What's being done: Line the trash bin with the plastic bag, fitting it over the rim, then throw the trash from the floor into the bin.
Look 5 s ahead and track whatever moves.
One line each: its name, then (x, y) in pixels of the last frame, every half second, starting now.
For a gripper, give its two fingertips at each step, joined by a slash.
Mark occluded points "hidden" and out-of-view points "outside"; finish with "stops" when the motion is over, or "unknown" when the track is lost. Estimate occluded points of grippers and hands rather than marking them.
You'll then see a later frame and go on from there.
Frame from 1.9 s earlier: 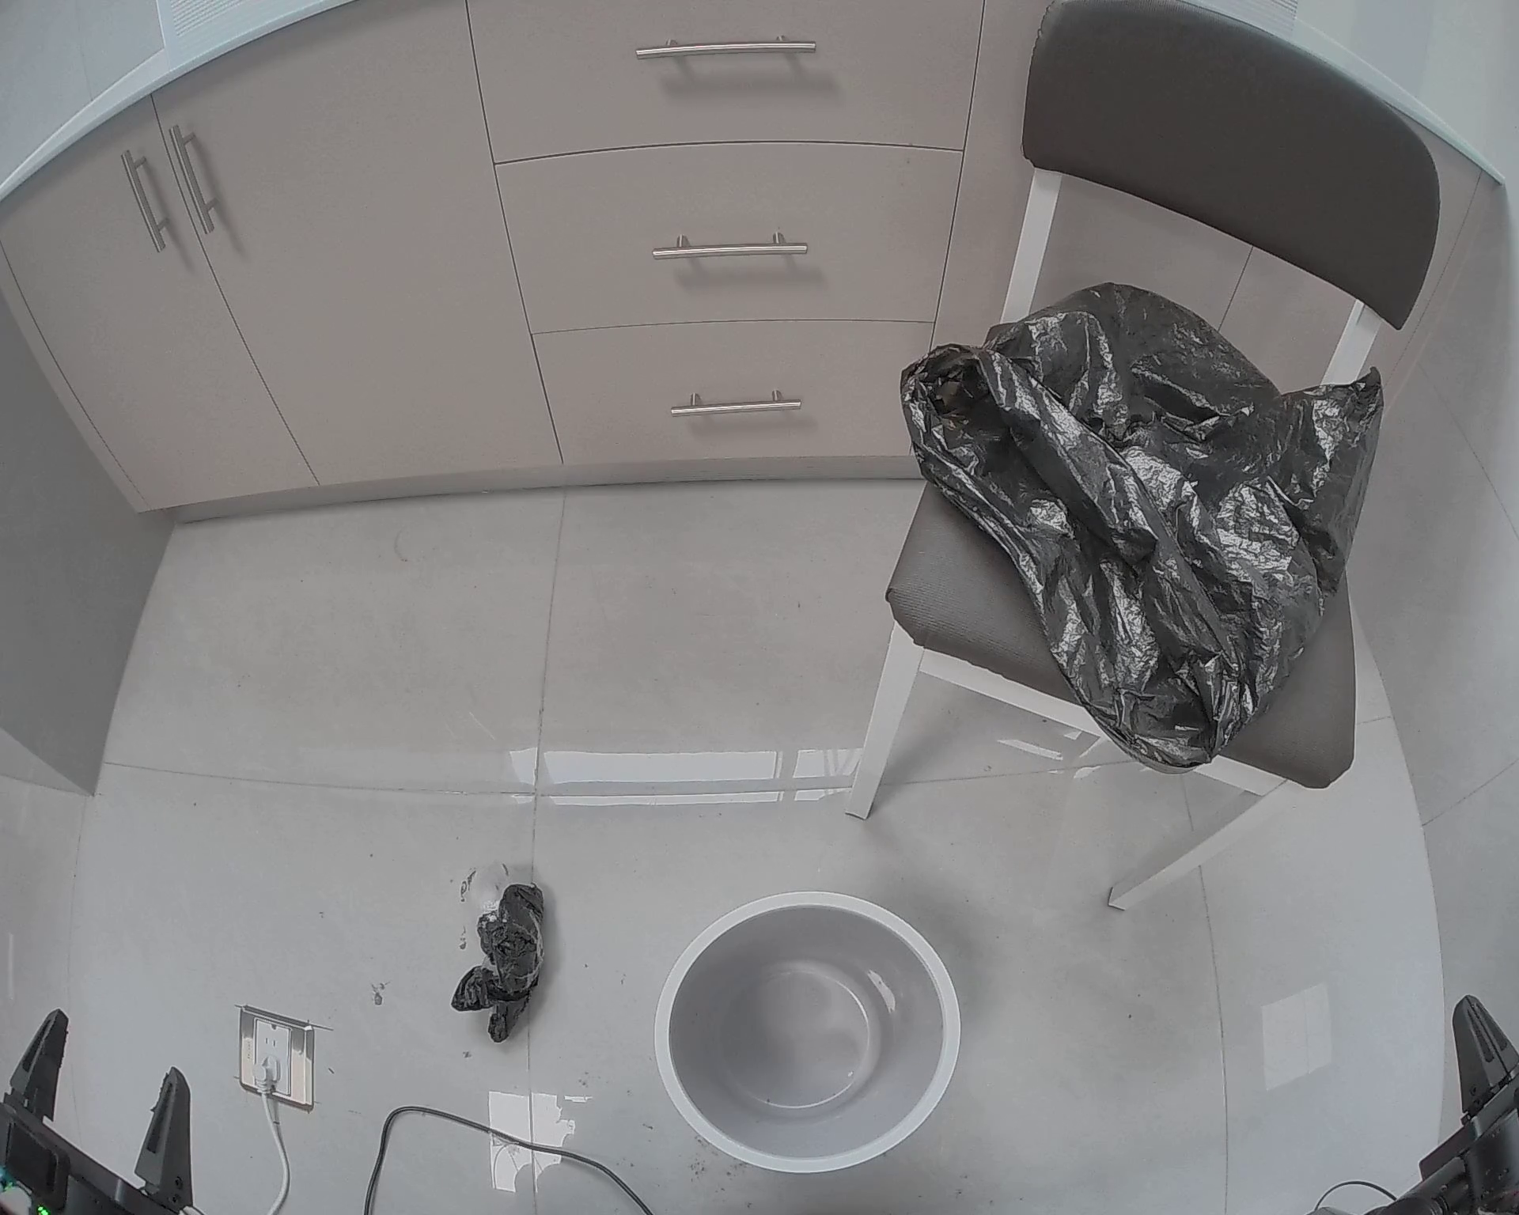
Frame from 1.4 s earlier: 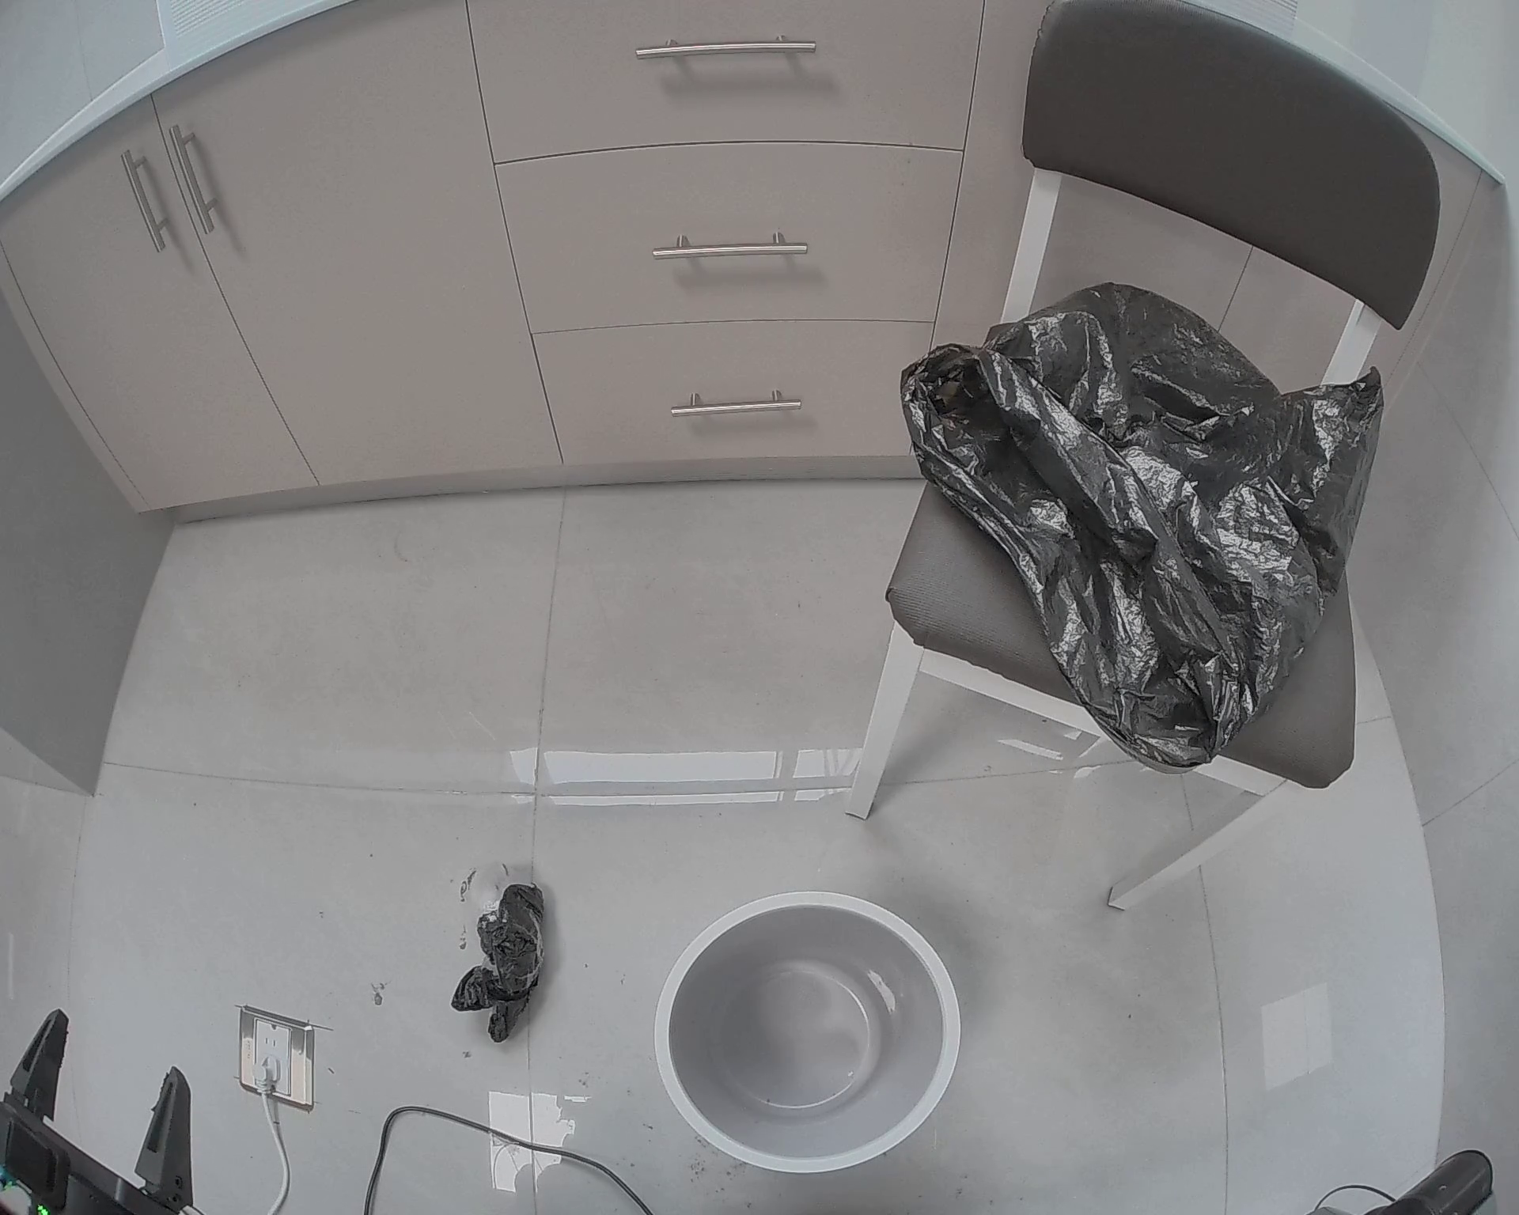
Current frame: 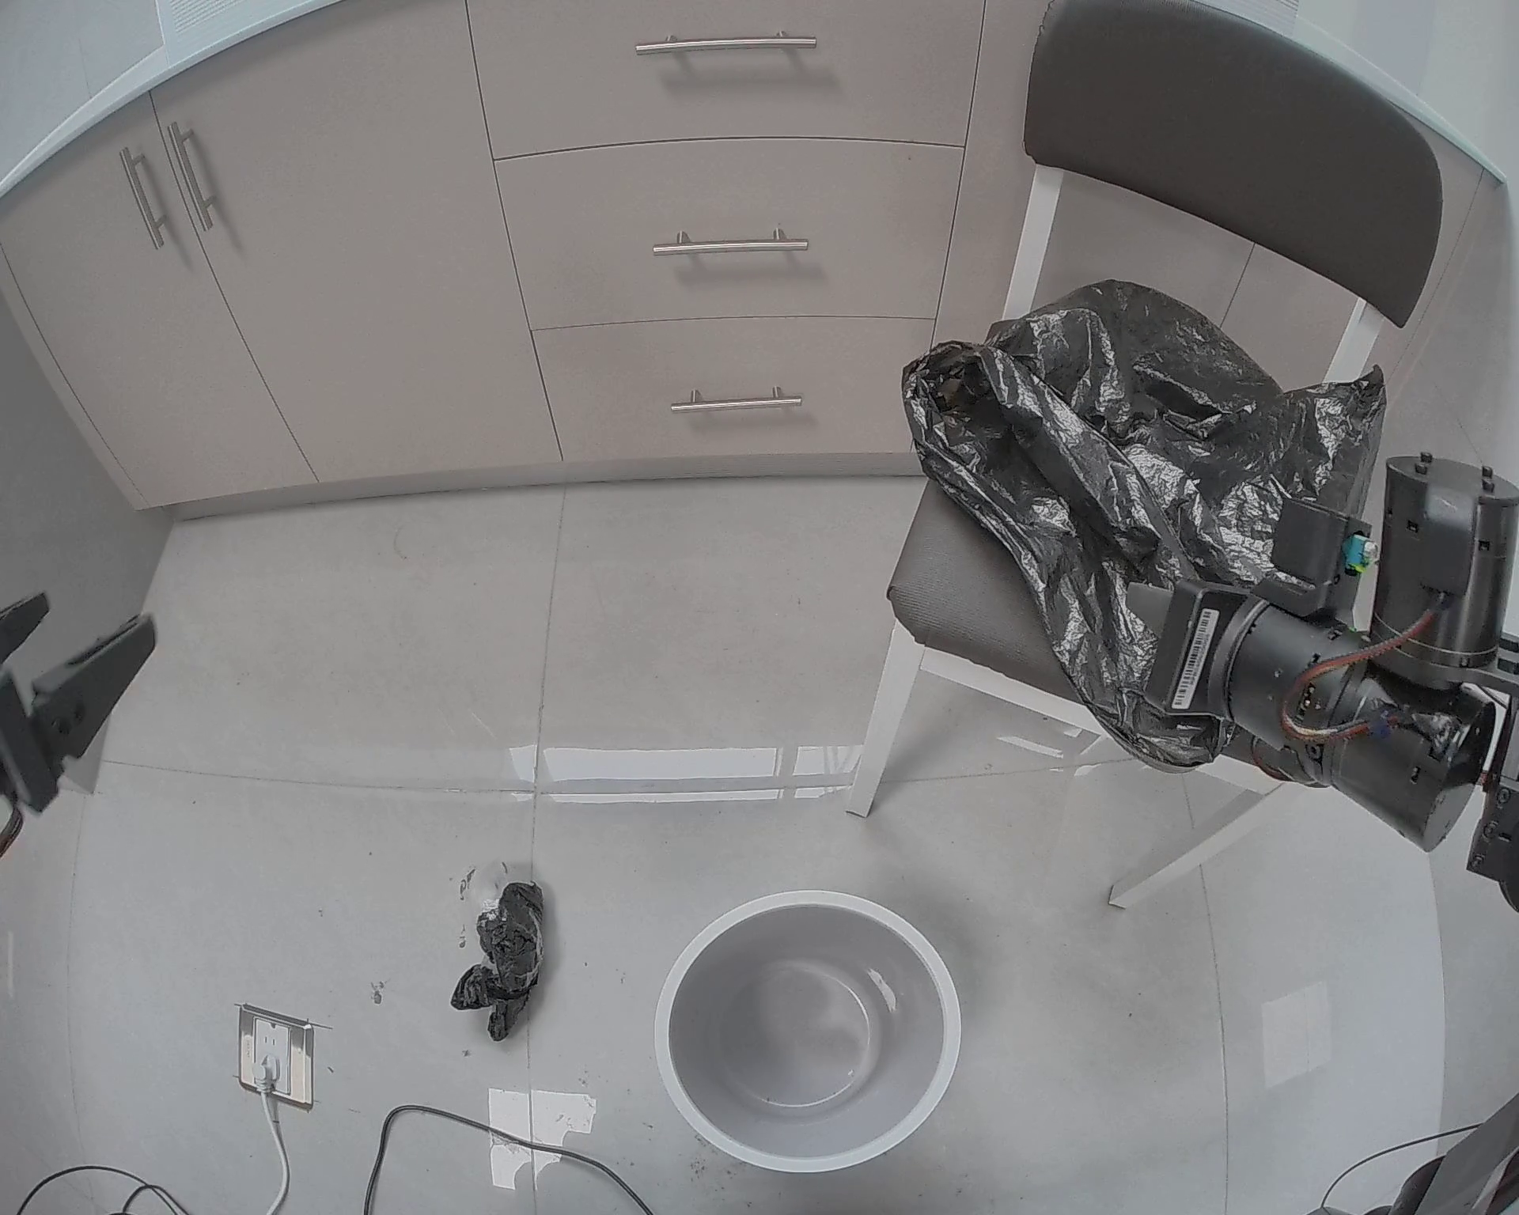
black plastic trash bag: (1156, 508) (1156, 508) (1156, 508) (1156, 508) (1156, 508) (1157, 511) (1158, 513) (1158, 513) (1158, 513) (1153, 513) (1137, 478)
robot's left gripper: (50, 606)/(150, 628) (268, 489)/(406, 476) (323, 539)/(467, 535) (339, 543)/(483, 540) (360, 561)/(506, 564) (385, 564)/(533, 571) (387, 571)/(535, 579) (394, 577)/(544, 589) (399, 576)/(551, 590) (402, 567)/(553, 580) (404, 576)/(558, 592)
robot's right gripper: (1135, 586)/(1141, 586) (1230, 557)/(1266, 557) (1173, 618)/(1296, 605) (1165, 636)/(1288, 630) (1183, 694)/(1301, 699) (1173, 754)/(1286, 778) (1160, 705)/(1259, 771) (1152, 730)/(1245, 807) (1140, 709)/(1216, 776) (1183, 750)/(1187, 754) (1187, 640)/(1190, 644)

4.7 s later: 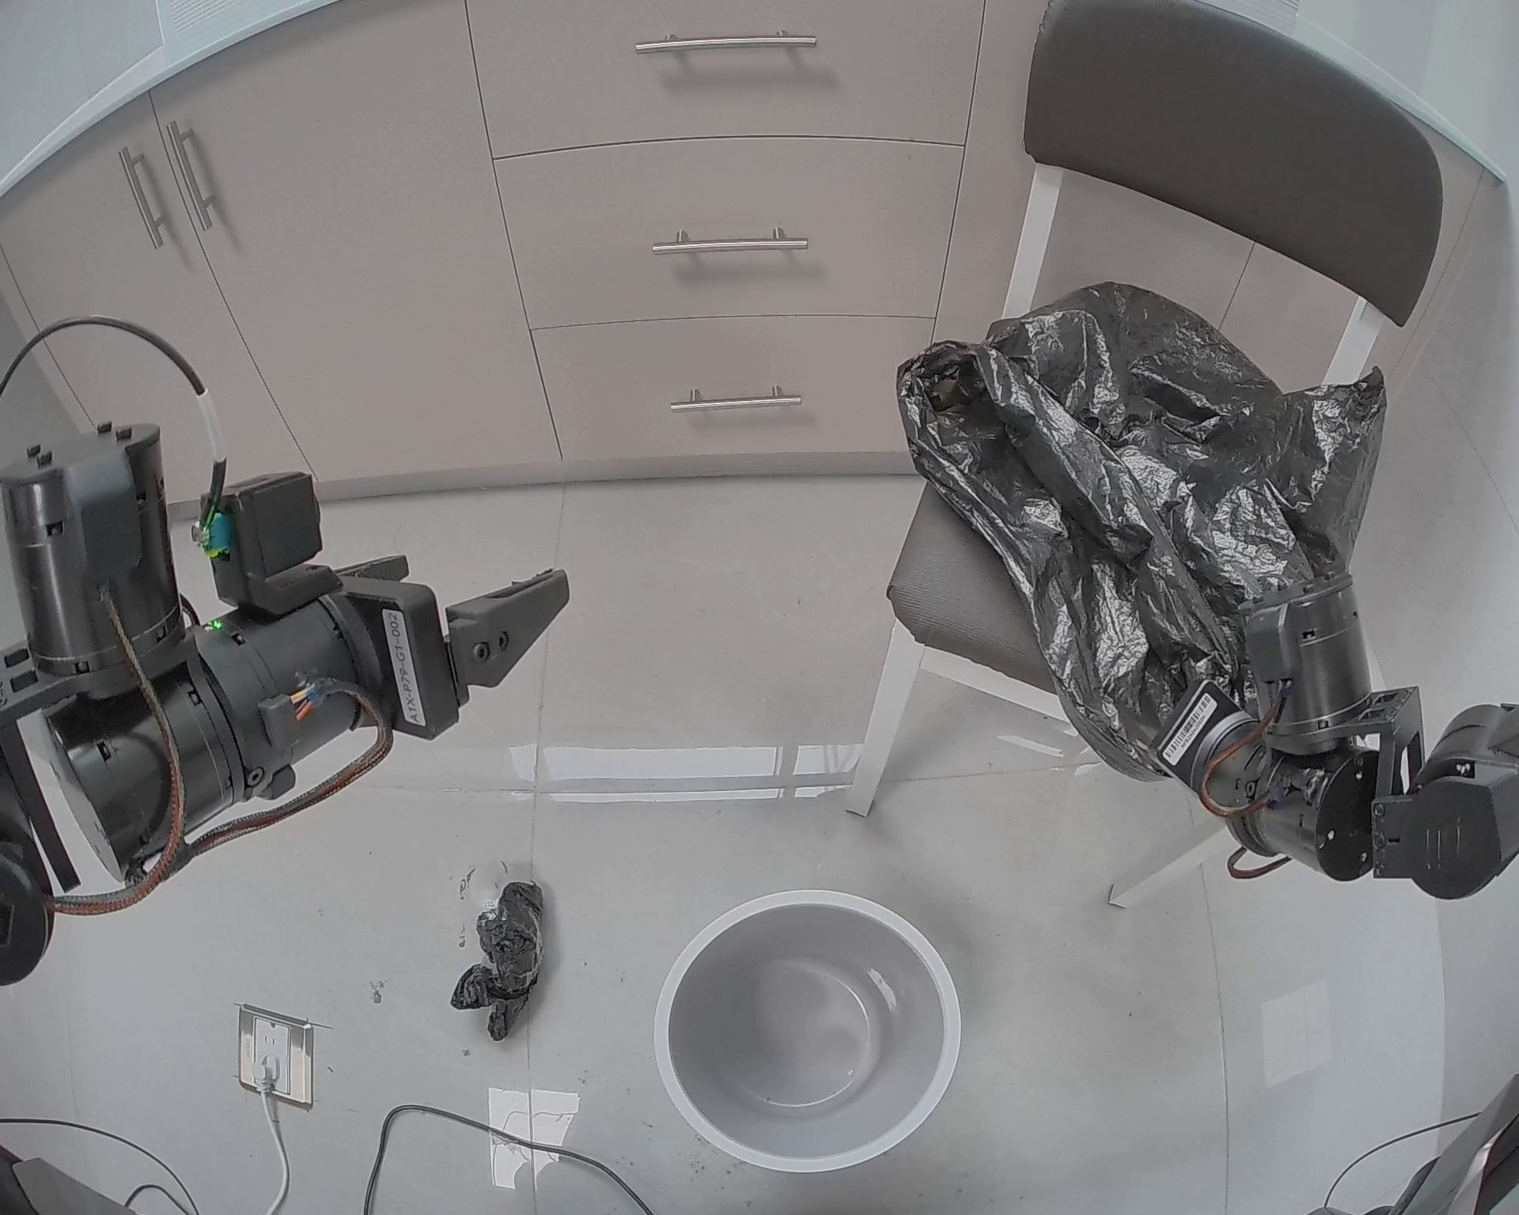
black plastic trash bag: (1151, 513) (1127, 455) (1104, 398) (1094, 451) (1082, 566) (1096, 672) (1139, 640) (1171, 672) (1184, 709) (1198, 746) (1202, 786)
robot's left gripper: (408, 574)/(560, 589) (391, 580)/(544, 596) (312, 572)/(455, 589) (295, 592)/(434, 614) (297, 603)/(436, 627) (407, 684)/(547, 729) (556, 736)/(705, 762) (616, 651)/(738, 598) (737, 736)/(856, 693) (811, 793)/(936, 762) (865, 824)/(975, 778)
robot's right gripper: (1179, 741)/(1182, 745) (1198, 546)/(1202, 551) (1183, 448)/(1185, 453) (1177, 378)/(1177, 384) (1226, 557)/(1223, 561) (1310, 611)/(1305, 611) (1409, 448)/(1401, 452) (1454, 482)/(1444, 486) outside/(1513, 452) outside outside

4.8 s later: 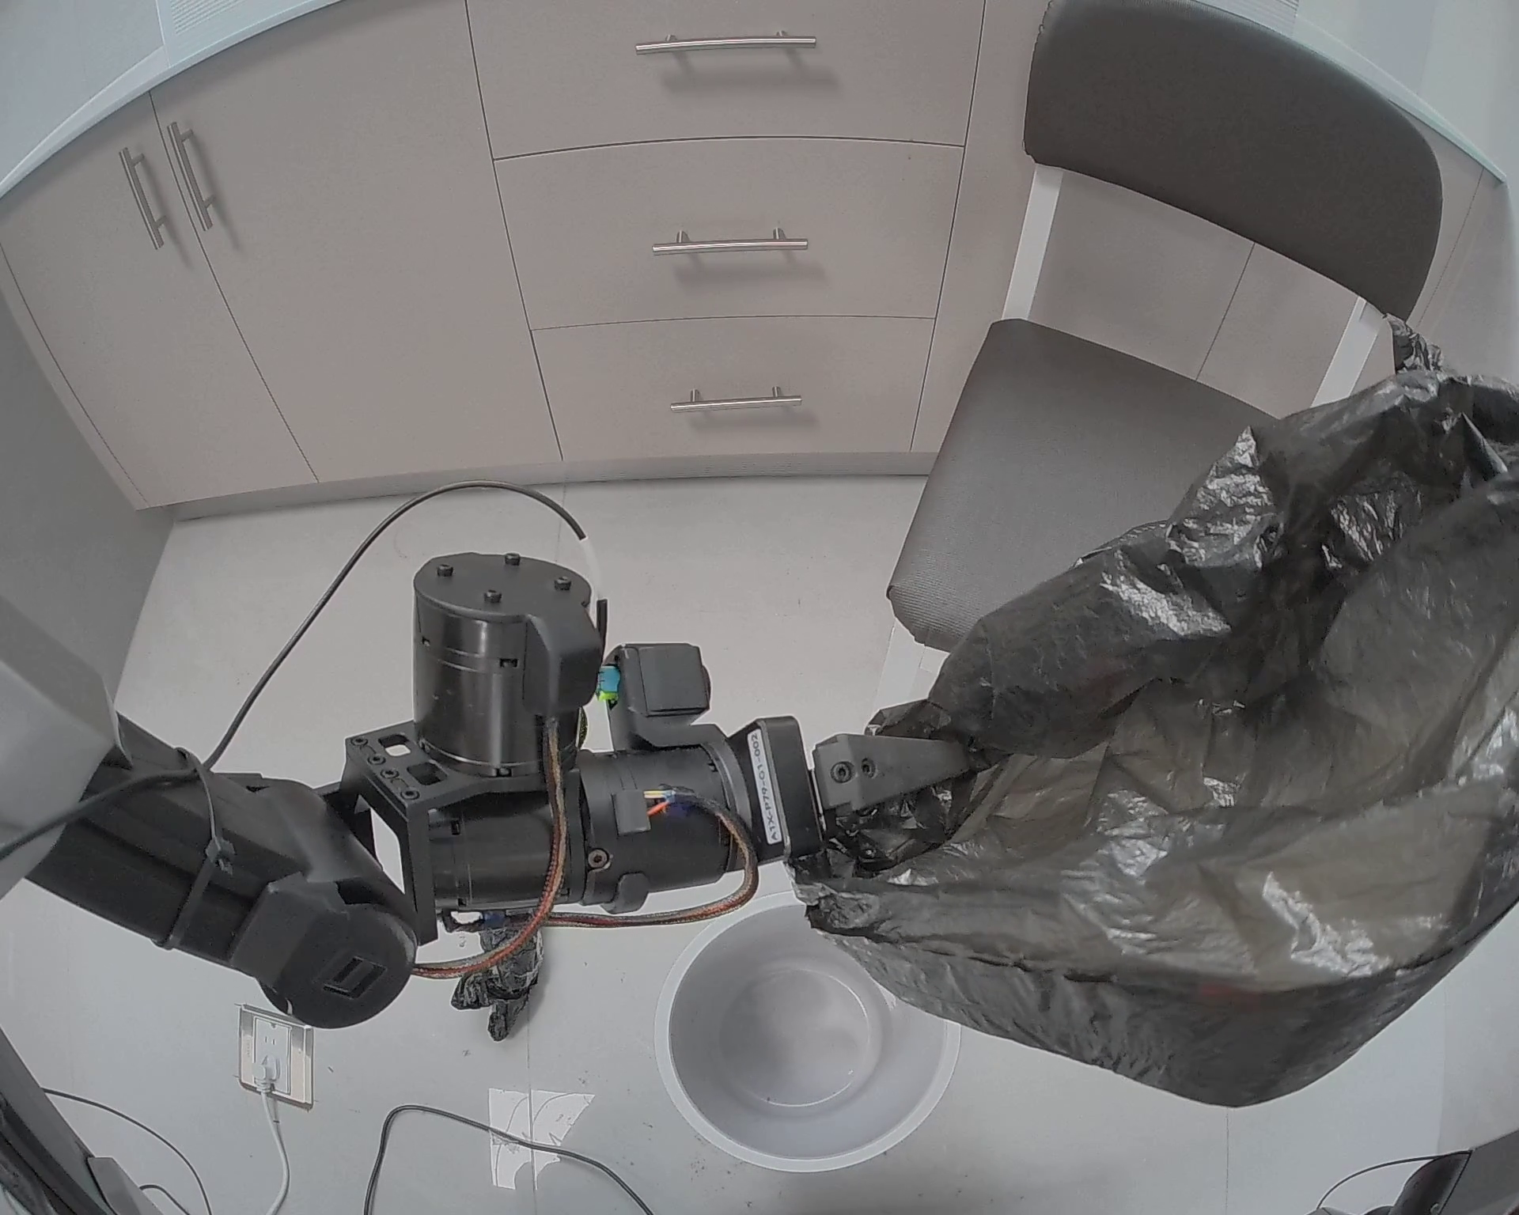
black plastic trash bag: (1206, 769) (1201, 799) (1201, 809) (1199, 823) (1149, 834) (1050, 869) (934, 872) (928, 885) (1018, 899) (1005, 963) (915, 989)
robot's left gripper: (842, 808)/(960, 764) (862, 829)/(963, 784) (876, 863)/(964, 820) (905, 864)/(948, 844) (904, 850)/(907, 848) (832, 870)/(835, 867) (729, 824)/(729, 822) (754, 857)/(756, 855) (903, 929)/(906, 928) (905, 1001)/(908, 1000) (825, 1005)/(827, 1004)
robot's right gripper: outside outside outside outside outside (1397, 603)/(1388, 608) (1234, 706)/(1231, 708) (1183, 769)/(1184, 771) (1204, 711)/(1206, 714) (1094, 895)/(1098, 895) (946, 994)/(952, 993)

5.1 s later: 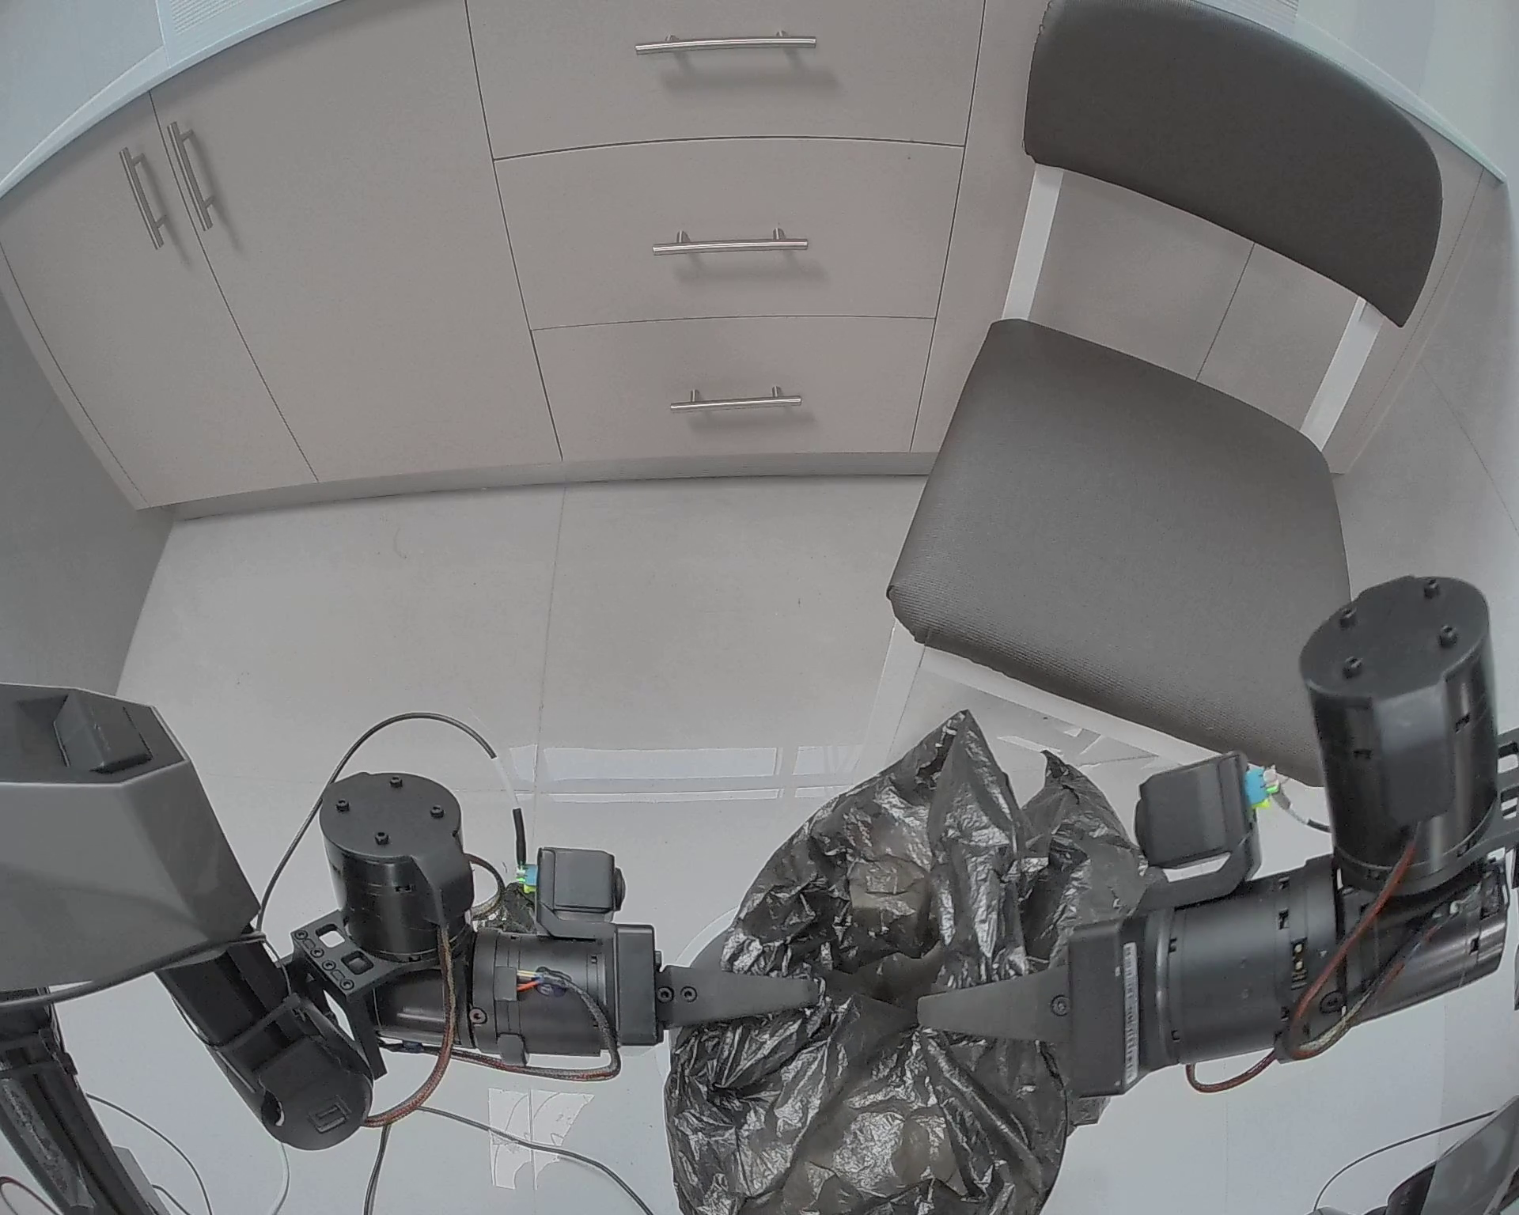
black plastic trash bag: (895, 992) (849, 1008) (804, 1024) (789, 1024) (781, 1020) (768, 1015) (755, 1010) (771, 993) (793, 999) (799, 1023) (799, 1032)
robot's left gripper: (809, 999)/(812, 998) (762, 1013)/(764, 1012) (719, 1018)/(721, 1017) (709, 1019)/(711, 1018) (716, 1007)/(719, 1006) (715, 1015)/(717, 1014) (654, 1014)/(657, 1015) (668, 991)/(672, 992) (691, 966)/(695, 967) (689, 992)/(693, 994) (691, 998)/(695, 999)
robot's right gripper: (925, 1007)/(931, 1006) (874, 1061)/(880, 1060) (808, 1083)/(815, 1081) (801, 1065)/(807, 1064) (809, 1043)/(815, 1043) (805, 1022)/(811, 1021) (812, 1025)/(817, 1025) (823, 981)/(829, 980) (886, 1019)/(891, 1018) (885, 1070)/(890, 1069) (907, 1097)/(913, 1095)

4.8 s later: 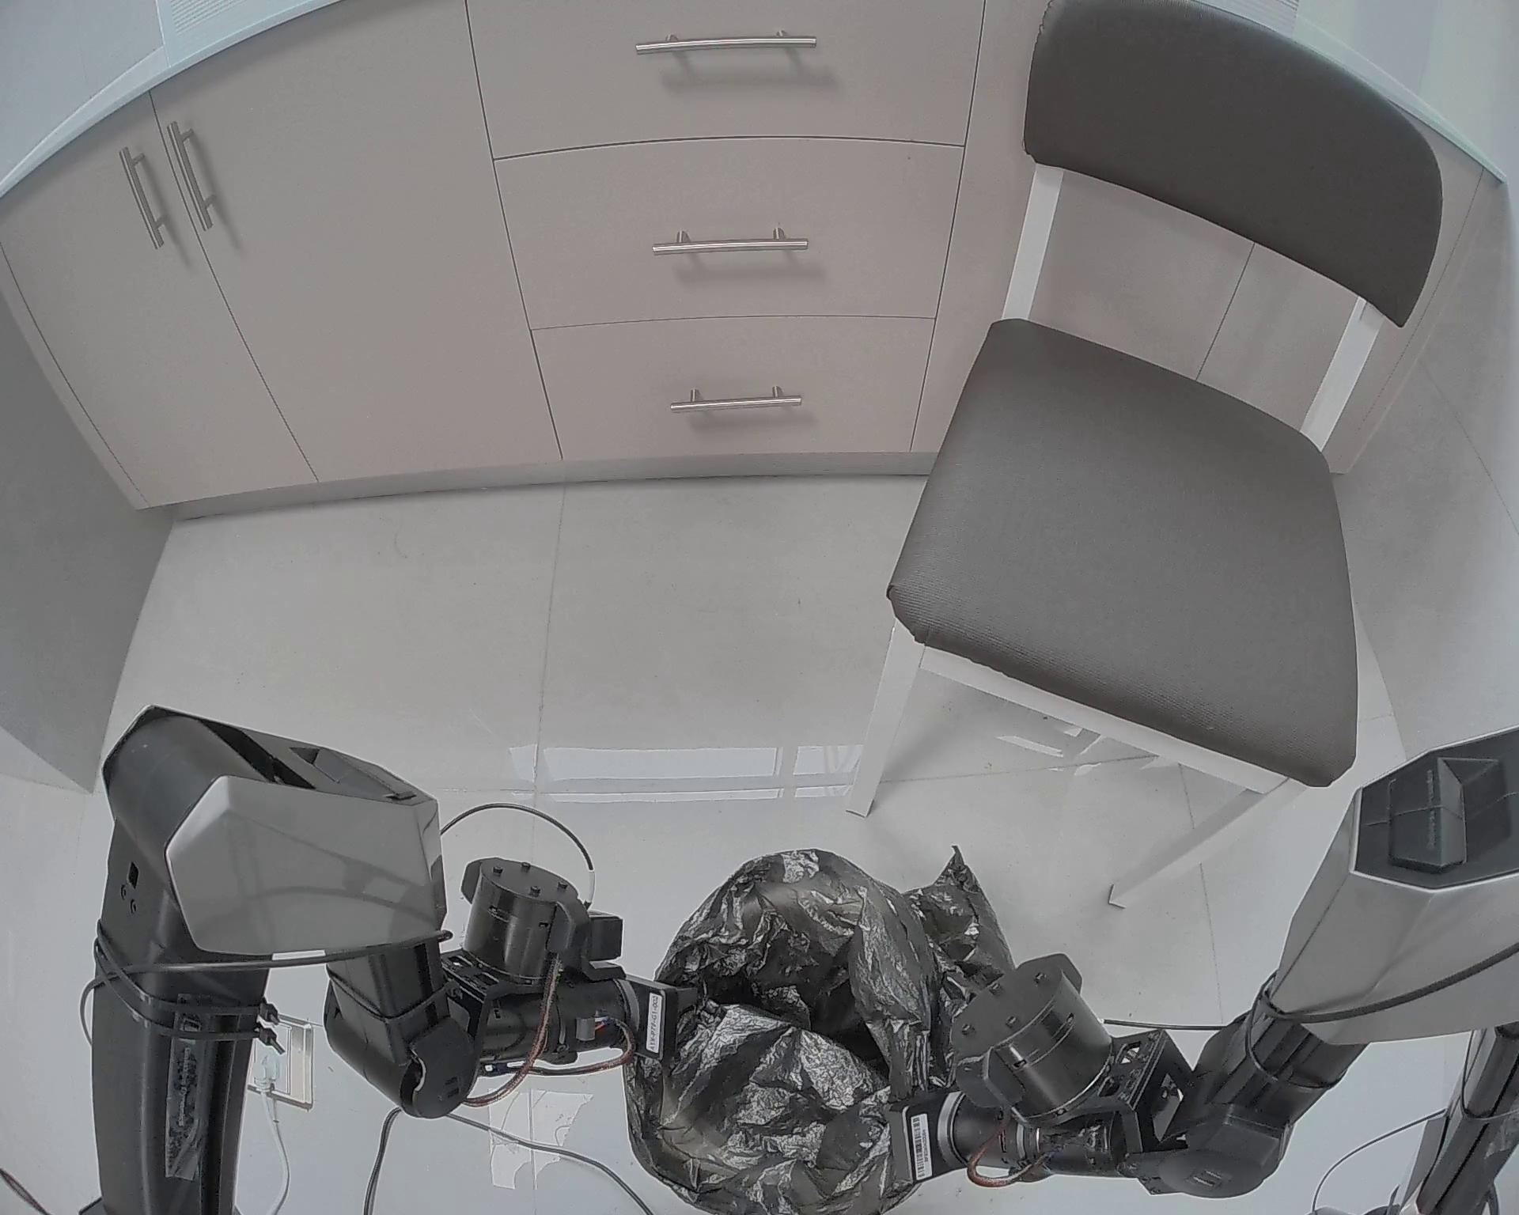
robot's right gripper: (889, 1107)/(894, 1106) (913, 1091)/(918, 1090) (898, 1113)/(958, 1096) (862, 1046)/(984, 1009) (848, 981)/(970, 953) (834, 1002)/(952, 973) (793, 1030)/(904, 998) (781, 1012)/(886, 983) (786, 1009)/(892, 981) (821, 995)/(941, 956) (810, 977)/(931, 929)

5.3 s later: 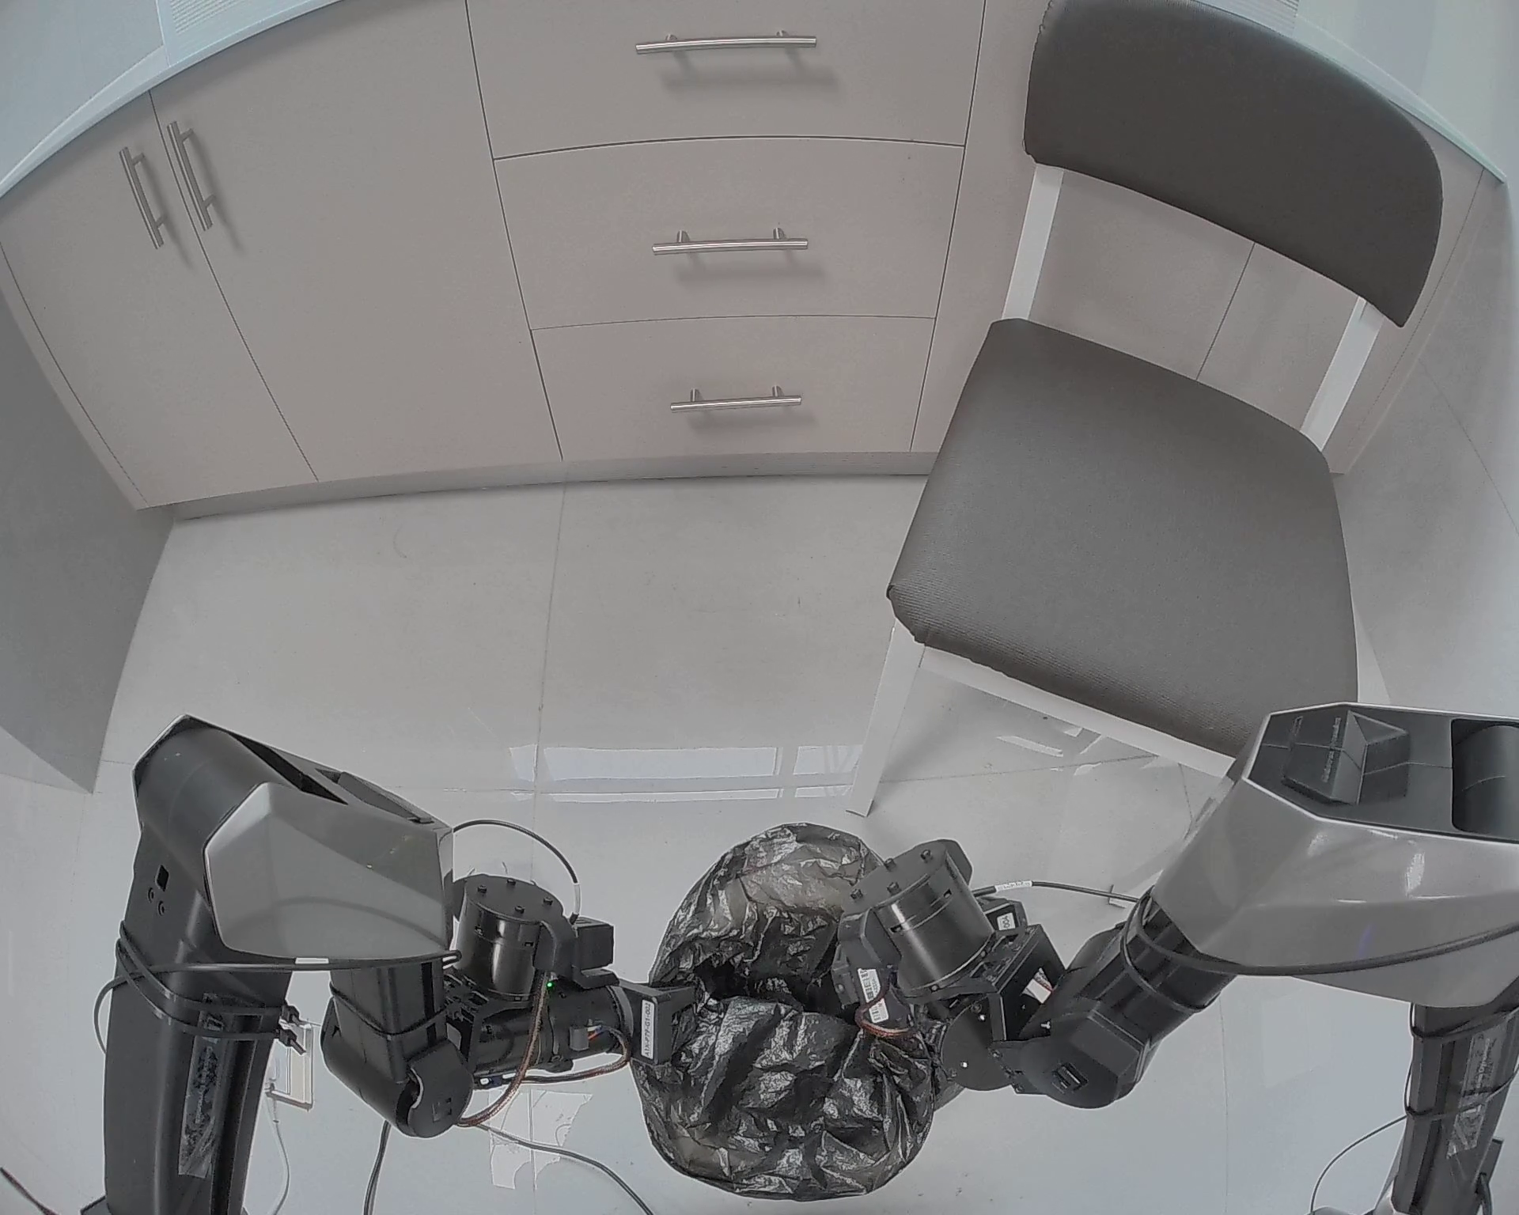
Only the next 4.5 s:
black plastic trash bag: (790, 1016) (795, 1016) (807, 1030) (819, 1013) (819, 984) (808, 983) (802, 991) stops
robot's left gripper: (687, 995)/(692, 997) (688, 996)/(692, 997) (688, 995)/(692, 997) (694, 975)/(698, 976) (712, 913)/(716, 914) (713, 908)/(717, 909) (686, 909)/(691, 909) (668, 905)/(674, 906) (589, 887)/(687, 899) (560, 881)/(662, 894)
robot's right gripper: (850, 943)/(973, 900) (902, 922)/(1024, 879) (953, 948)/(1073, 903) (959, 928)/(1076, 890) (979, 904)/(1091, 879) (981, 921)/(1092, 894) (958, 923)/(1070, 894) (954, 920)/(1066, 891) (941, 916)/(1053, 887) (938, 919)/(1050, 890)

